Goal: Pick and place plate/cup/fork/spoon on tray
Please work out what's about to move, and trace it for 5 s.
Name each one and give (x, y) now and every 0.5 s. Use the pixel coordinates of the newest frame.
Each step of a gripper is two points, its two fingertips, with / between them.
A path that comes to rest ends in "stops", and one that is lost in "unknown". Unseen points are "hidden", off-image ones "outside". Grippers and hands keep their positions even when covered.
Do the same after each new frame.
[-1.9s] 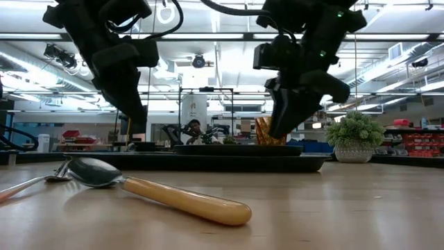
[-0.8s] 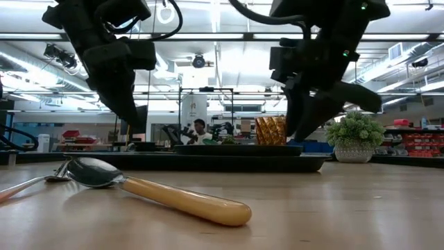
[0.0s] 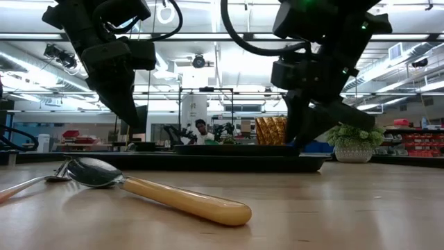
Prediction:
robot's left gripper: (136, 126)/(137, 124) (136, 126)/(137, 124) (127, 127)/(126, 123) (123, 119)/(121, 113) (127, 110)/(130, 104) (137, 85)/(142, 78) (155, 96)/(161, 88) (127, 107)/(136, 100) (86, 129)/(89, 127) (63, 134)/(64, 134) (50, 138)/(50, 139)
robot's right gripper: (293, 150)/(286, 143) (286, 147)/(280, 141) (281, 109)/(277, 105) (276, 98)/(274, 95) (271, 91)/(270, 88) (287, 73)/(284, 71) (309, 69)/(302, 68) (309, 68)/(302, 68) (317, 73)/(308, 73) (321, 78)/(312, 78) (322, 75)/(313, 75)

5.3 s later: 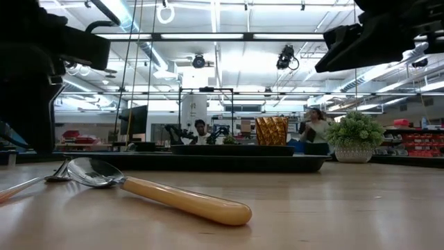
robot's left gripper: (50, 148)/(48, 152) (42, 149)/(38, 154) (48, 151)/(47, 152) (37, 169)/(35, 169) (47, 171)/(40, 169) (48, 161)/(40, 157) (57, 148)/(55, 145) (73, 155)/(74, 145) (69, 170)/(69, 157) (67, 170)/(66, 162) (76, 167)/(76, 165)
robot's right gripper: (326, 69)/(316, 70) (330, 67)/(320, 67) (330, 67)/(320, 68) (330, 67)/(320, 68) (330, 65)/(319, 66) (329, 64)/(319, 65) (328, 61)/(318, 62) stops

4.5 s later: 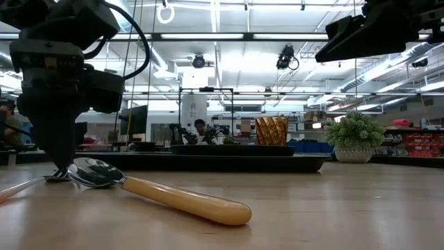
fork with orange handle: (25, 185) (27, 187) (25, 186) (12, 177) (29, 162) (28, 144) (68, 131) (120, 123) (137, 125) (137, 135) (138, 144)
robot's left gripper: (67, 170)/(66, 162) (76, 167)/(76, 165) (66, 165)/(66, 164) (50, 162)/(50, 161) (70, 139)/(71, 138) (69, 123)/(69, 122) (86, 107)/(86, 106) (123, 100)/(123, 99) (141, 105)/(141, 104) (142, 120)/(142, 120) (148, 132)/(148, 132)
robot's right gripper: (327, 58)/(317, 59) (327, 58)/(317, 59) (327, 58)/(317, 59) (326, 57)/(316, 59) (326, 56)/(316, 58) (326, 56)/(316, 58) (325, 54)/(315, 56) (324, 51)/(314, 53) (323, 48)/(313, 52) (320, 42)/(312, 47) (318, 36)/(310, 43)

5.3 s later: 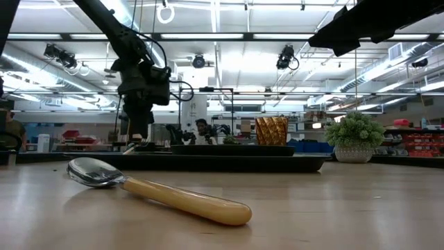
robot's left gripper: (145, 137)/(145, 137) (146, 139)/(146, 138) (146, 139)/(145, 139) (146, 142)/(145, 140) (141, 141)/(140, 139) (130, 139)/(129, 137) (101, 136)/(102, 133) (102, 139)/(102, 137) (97, 147)/(94, 148) (89, 147)/(86, 146) (87, 128)/(87, 126)
robot's right gripper: (318, 36)/(310, 43) (318, 36)/(310, 43) (318, 36)/(310, 43) (318, 36)/(310, 43) (318, 36)/(310, 43) (318, 37)/(309, 42) (319, 36)/(310, 40) (320, 35)/(310, 39) (320, 35)/(311, 39) (319, 30)/(310, 35) (324, 21)/(313, 27)

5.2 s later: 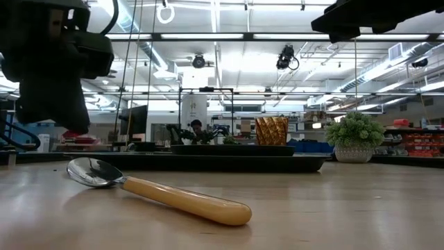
spoon with wooden handle: (160, 192) (160, 192) (144, 192) (129, 192) (117, 191) (122, 187) (125, 176) (119, 164) (123, 157) (128, 140) (141, 130)
robot's left gripper: (83, 131)/(85, 125) (73, 161)/(83, 144) (72, 178)/(81, 163) (77, 175)/(82, 167) (86, 168)/(87, 167) (98, 157)/(99, 157) (115, 133)/(115, 132) (120, 125)/(120, 125) (134, 123)/(134, 123) (133, 114)/(133, 114) (139, 114)/(139, 114)
robot's right gripper: (324, 20)/(313, 26) (325, 18)/(314, 25) (325, 18)/(314, 24) (325, 18)/(314, 24) (325, 18)/(314, 24) (325, 17)/(314, 24) (325, 17)/(314, 23) (325, 17)/(314, 23) (325, 17)/(314, 23) (323, 12)/(312, 19) (322, 10)/(311, 17)

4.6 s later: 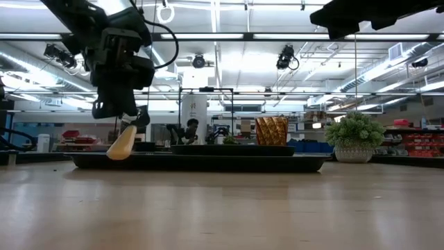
spoon with wooden handle: (128, 135) (144, 128) (155, 123) (157, 129) (157, 141) (156, 144) (156, 146) (158, 147) (158, 149) hidden hidden
robot's left gripper: (133, 113)/(133, 113) (140, 114)/(140, 114) (147, 100)/(147, 100) (156, 113)/(156, 113) (161, 127)/(161, 127) (163, 133)/(163, 133) (166, 133)/(166, 133) (168, 134)/(168, 134) (166, 138)/(167, 136) (165, 138)/(167, 135) (188, 117)/(188, 113)
robot's right gripper: (323, 13)/(312, 20) (322, 9)/(311, 16) (320, 2)/(309, 10) (317, 4)/(307, 11) (314, 5)/(305, 13) (312, 6)/(304, 14) (312, 5)/(304, 14) (313, 3)/(305, 12) (315, 1)/(307, 10) (315, 1)/(307, 10) outside/(319, 4)

